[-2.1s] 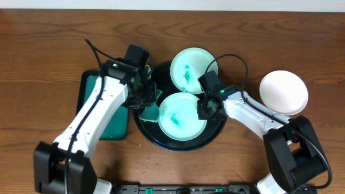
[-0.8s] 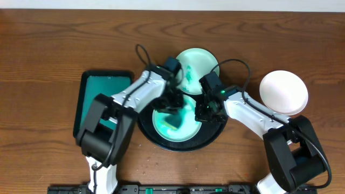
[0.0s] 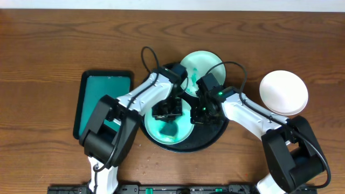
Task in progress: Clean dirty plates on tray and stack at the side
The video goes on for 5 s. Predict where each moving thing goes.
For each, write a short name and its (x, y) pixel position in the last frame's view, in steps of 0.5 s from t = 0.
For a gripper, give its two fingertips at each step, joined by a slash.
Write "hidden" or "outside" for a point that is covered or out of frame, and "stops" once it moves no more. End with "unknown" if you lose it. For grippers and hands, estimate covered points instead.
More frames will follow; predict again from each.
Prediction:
mint green plate: (169, 120) (166, 118) (171, 118) (172, 118) (172, 118) (172, 118) (172, 118) (172, 118) (171, 116) (170, 112) (176, 104)
mint green plate: (202, 74) (204, 76) (207, 75) (207, 74) (207, 74) (206, 74) (206, 74) (206, 74) (209, 76) (212, 78) (213, 79)
green and yellow sponge: (169, 125) (155, 118) (172, 119) (158, 113) (137, 106) (116, 99) (107, 105) stops
left gripper: (164, 119)/(174, 119) (150, 113)/(160, 114) (166, 113)/(174, 116) (152, 108)/(161, 110) (132, 102)/(141, 103) (112, 95)/(121, 95) (101, 100)/(110, 99) (95, 100)/(113, 92) (92, 100)/(113, 90) stops
right gripper: (191, 115)/(194, 117) (189, 114)/(192, 117) (192, 113)/(196, 116) (193, 113)/(196, 116) (193, 113)/(196, 116) (193, 113)/(196, 115) (193, 113)/(196, 115) (191, 109)/(195, 112) (190, 110)/(193, 113) (191, 110)/(194, 112) (199, 108)/(202, 111)

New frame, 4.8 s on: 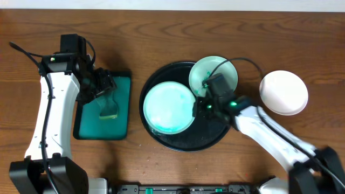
mint green plate: (169, 107) (187, 100) (196, 125) (195, 101) (191, 90) (186, 83) (185, 83) (186, 87) (184, 87) (180, 92) (184, 93)
right gripper: (193, 108)/(196, 110) (209, 109)/(212, 112) (219, 128)/(222, 130) (214, 105)/(217, 108) (206, 94)/(210, 97) (197, 88)/(201, 91) (191, 84)/(193, 89) (187, 81)/(187, 89) (184, 79)/(182, 89) (181, 83)/(180, 92) (187, 90)/(188, 97)

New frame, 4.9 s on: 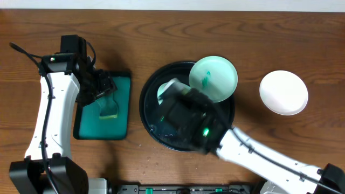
mint green plate: (181, 98) (196, 74) (240, 85) (283, 95) (285, 92) stops
mint green plate: (213, 79) (213, 79) (213, 79) (213, 79) (213, 79) (213, 79) (210, 78) (207, 77) (197, 88) (190, 102) (189, 106)
left gripper: (91, 100)/(112, 89) (91, 100)/(112, 89) (91, 100)/(112, 89) (91, 100)/(112, 89) (91, 100)/(112, 89) (91, 100)/(112, 89) (91, 100)/(112, 89) (91, 100)/(112, 89) (91, 100)/(112, 90) (92, 102)/(113, 92) (95, 106)/(114, 97)
right gripper: (178, 93)/(179, 101) (220, 79)/(223, 83) (260, 90)/(263, 94) (299, 102)/(303, 105) (298, 96)/(303, 101) (250, 74)/(253, 80) (240, 75)/(243, 80) (229, 77)/(232, 80) (217, 87)/(220, 89) (211, 97)/(214, 100) (210, 99)/(212, 102)

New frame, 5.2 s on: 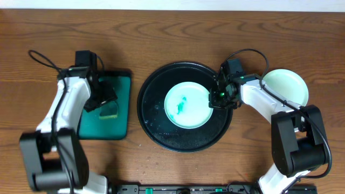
mint green plate: (189, 105) (188, 105) (188, 105) (188, 105) (187, 105) (187, 104) (183, 106) (178, 108) (176, 106) (175, 103) (175, 104)
green and yellow sponge: (107, 105) (107, 101) (106, 91) (102, 76) (110, 92) (139, 99) (165, 105) (168, 109) (170, 105) (171, 101) (174, 103)
left gripper: (96, 107)/(114, 100) (101, 104)/(111, 101) (100, 93)/(109, 91) (97, 80)/(106, 77) (104, 94)/(113, 92) (133, 101)/(141, 98) (158, 107)/(166, 104) (162, 109)/(172, 108) (164, 106)/(174, 105) (166, 103)/(176, 102) (169, 104)/(178, 103)
right gripper: (209, 99)/(212, 102) (209, 99)/(211, 102) (209, 99)/(211, 102) (209, 99)/(211, 102) (208, 98)/(211, 102) (208, 98)/(211, 101) (204, 100)/(207, 103) (198, 103)/(202, 106) stops

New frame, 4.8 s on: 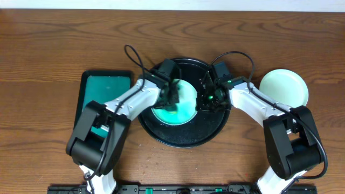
mint green plate: (174, 102) (175, 106) (176, 110) (176, 110) (176, 110) (176, 110) (176, 110) (172, 102) (166, 88) (179, 97) (191, 108)
green and yellow sponge: (172, 99) (177, 109) (181, 119) (185, 113) (139, 98) (113, 96) (106, 102) stops
left gripper: (167, 101)/(177, 100) (171, 110)/(180, 108) (174, 119)/(183, 116) (177, 113)/(187, 111) (133, 99)/(142, 97) (106, 97)/(116, 95) (97, 102)/(114, 96) (94, 106)/(116, 97) stops
right gripper: (196, 102)/(199, 105) (197, 103)/(200, 106) (198, 103)/(201, 107) (198, 104)/(201, 107) (198, 104)/(201, 107) (198, 104)/(201, 107) (198, 104)/(201, 107) (194, 99)/(198, 102) (189, 89)/(192, 92) (202, 100)/(205, 103) (213, 108)/(216, 111)

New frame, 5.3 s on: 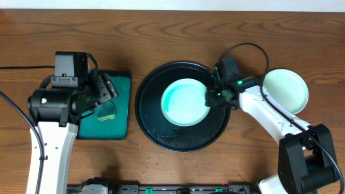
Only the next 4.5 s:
mint green plate: (186, 102) (172, 94) (159, 86) (144, 84) (141, 89) (143, 89) (143, 90) (143, 89) (146, 89) (175, 86)
left gripper: (94, 106)/(116, 96) (77, 110)/(99, 94) (60, 114)/(81, 91) (42, 123)/(61, 93) (33, 131)/(51, 96) (34, 131)/(51, 96) (34, 131)/(52, 96) (34, 131)/(52, 96) (34, 131)/(52, 96) (39, 128)/(59, 94)
right gripper: (206, 98)/(209, 101) (193, 88)/(196, 91) (181, 77)/(183, 81) (161, 70)/(164, 73) (161, 71)/(165, 74) (166, 76)/(170, 79) (162, 81)/(166, 84) (161, 82)/(165, 85) (166, 85)/(170, 87) (192, 82)/(196, 84)

